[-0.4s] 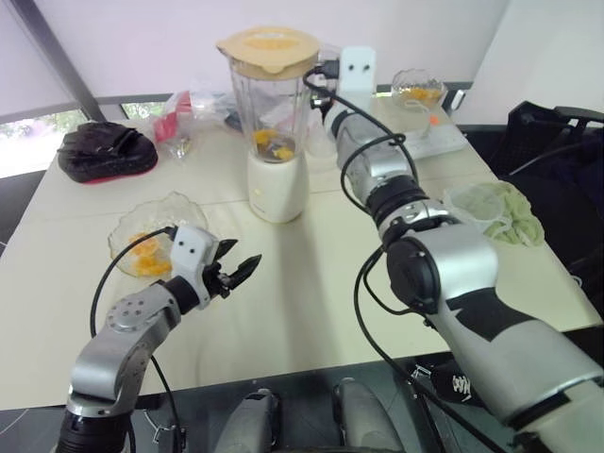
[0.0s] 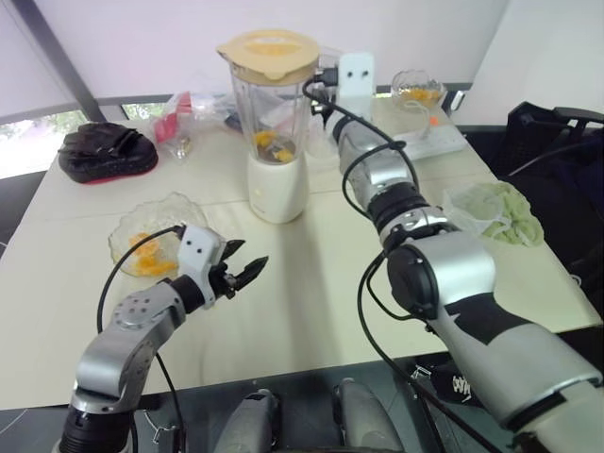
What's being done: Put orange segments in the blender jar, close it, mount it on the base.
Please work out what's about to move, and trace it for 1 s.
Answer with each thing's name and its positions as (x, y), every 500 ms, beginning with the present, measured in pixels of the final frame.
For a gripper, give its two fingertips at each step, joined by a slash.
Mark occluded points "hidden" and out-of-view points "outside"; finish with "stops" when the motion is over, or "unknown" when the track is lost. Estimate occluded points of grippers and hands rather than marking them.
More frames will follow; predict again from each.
left gripper: (269, 256)/(245, 241) (271, 256)/(247, 241) (278, 249)/(255, 233)
right gripper: (318, 89)/(349, 88) (312, 115)/(352, 109) (325, 135)/(365, 129)

